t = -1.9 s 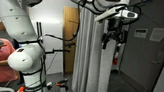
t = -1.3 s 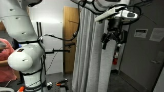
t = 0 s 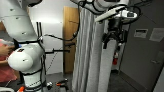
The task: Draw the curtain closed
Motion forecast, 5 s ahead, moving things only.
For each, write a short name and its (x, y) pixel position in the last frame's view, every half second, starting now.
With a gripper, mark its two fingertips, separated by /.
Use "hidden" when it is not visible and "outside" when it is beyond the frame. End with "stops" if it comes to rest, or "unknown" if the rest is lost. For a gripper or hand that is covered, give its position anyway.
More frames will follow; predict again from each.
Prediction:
grey fabric curtain: (94, 48) (94, 48) (94, 48) (94, 48) (94, 48) (94, 48) (94, 48) (95, 48) (95, 48) (96, 48) (98, 48)
gripper: (117, 51)/(105, 49) (125, 46)/(112, 46) (131, 41)/(118, 42) (126, 41)/(114, 42) (119, 43)/(108, 43) (114, 41)/(104, 42) (111, 38)/(102, 39) (112, 34)/(103, 36) (114, 34)/(105, 35) (114, 36)/(109, 36) (118, 37)/(118, 37)

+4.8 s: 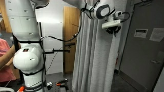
grey fabric curtain: (97, 48) (100, 48) (106, 47) (113, 47) (120, 46) stops
gripper: (115, 36)/(114, 37) (125, 36)/(125, 36) (145, 31)/(145, 31) outside outside outside stops

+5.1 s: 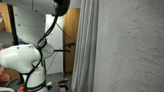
gripper: outside outside outside outside outside outside outside (154, 42)/(148, 41) (151, 48)/(137, 43) (133, 51)/(121, 46) (122, 57)/(111, 52)

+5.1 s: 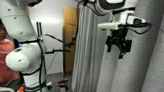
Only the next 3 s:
gripper: (120, 59)/(109, 53) (111, 59)/(102, 54) (106, 59)/(97, 54) (112, 64)/(101, 58) (111, 66)/(100, 60) stops

